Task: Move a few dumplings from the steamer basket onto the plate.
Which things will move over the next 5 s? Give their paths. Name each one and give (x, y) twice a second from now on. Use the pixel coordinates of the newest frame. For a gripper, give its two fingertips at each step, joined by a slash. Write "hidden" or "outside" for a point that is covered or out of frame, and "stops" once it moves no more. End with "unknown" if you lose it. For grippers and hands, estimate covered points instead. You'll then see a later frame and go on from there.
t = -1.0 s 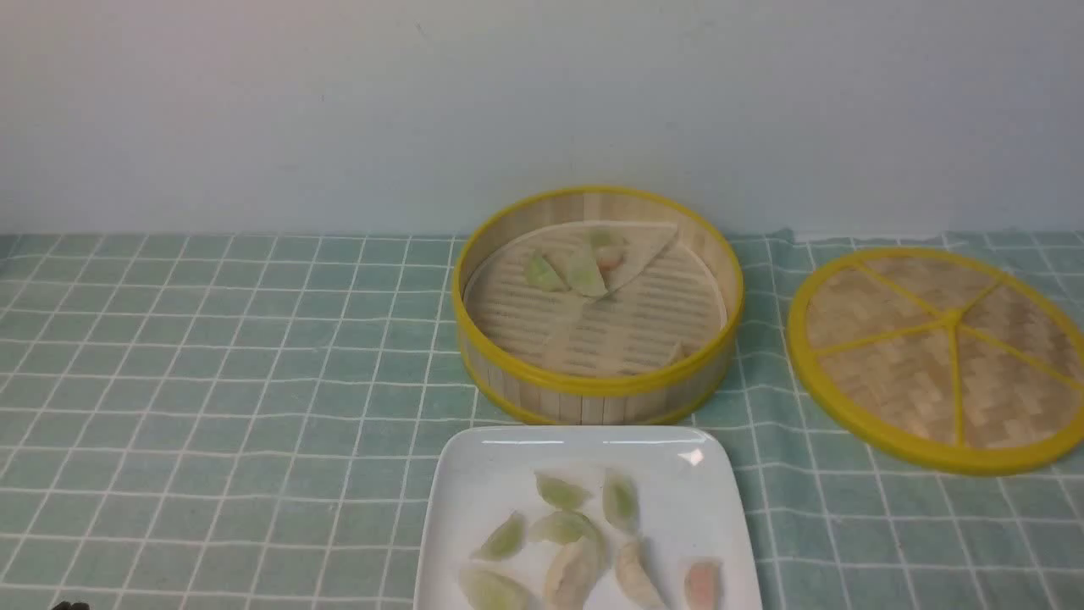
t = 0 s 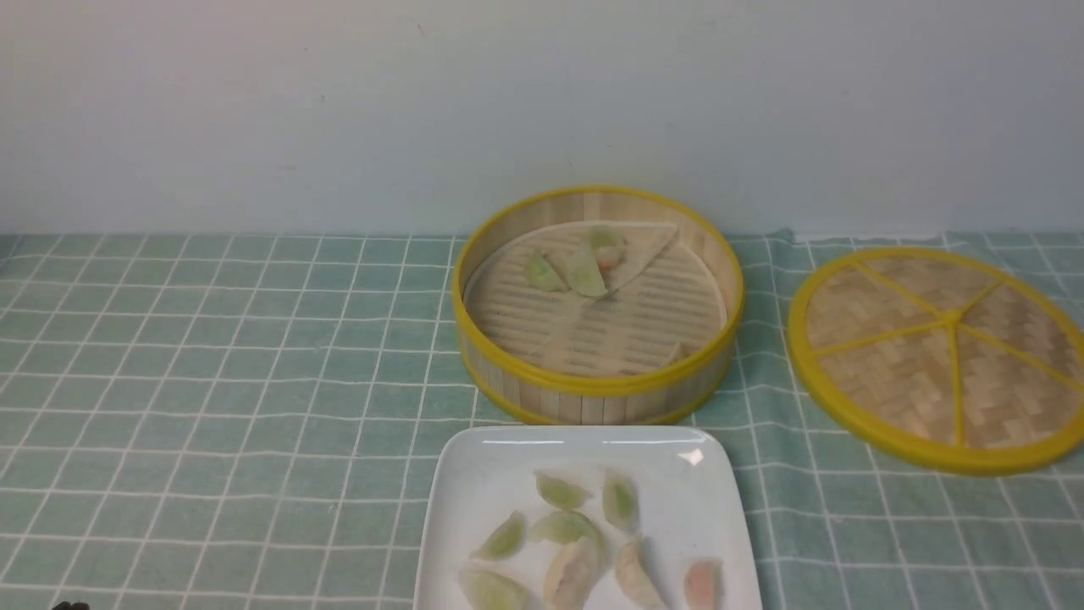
pale green dumpling: (586, 273) (586, 273) (586, 273) (586, 273) (586, 274) (586, 274) (611, 361) (637, 448) (662, 535) (657, 516) (657, 514)
robot's right gripper: outside outside (987, 258)/(987, 258) (672, 236)/(673, 236) (583, 273)/(618, 263) (577, 286)/(608, 276) (595, 225)/(621, 217) (690, 441)/(719, 427) (655, 504)/(703, 481) (895, 228)/(896, 228) outside

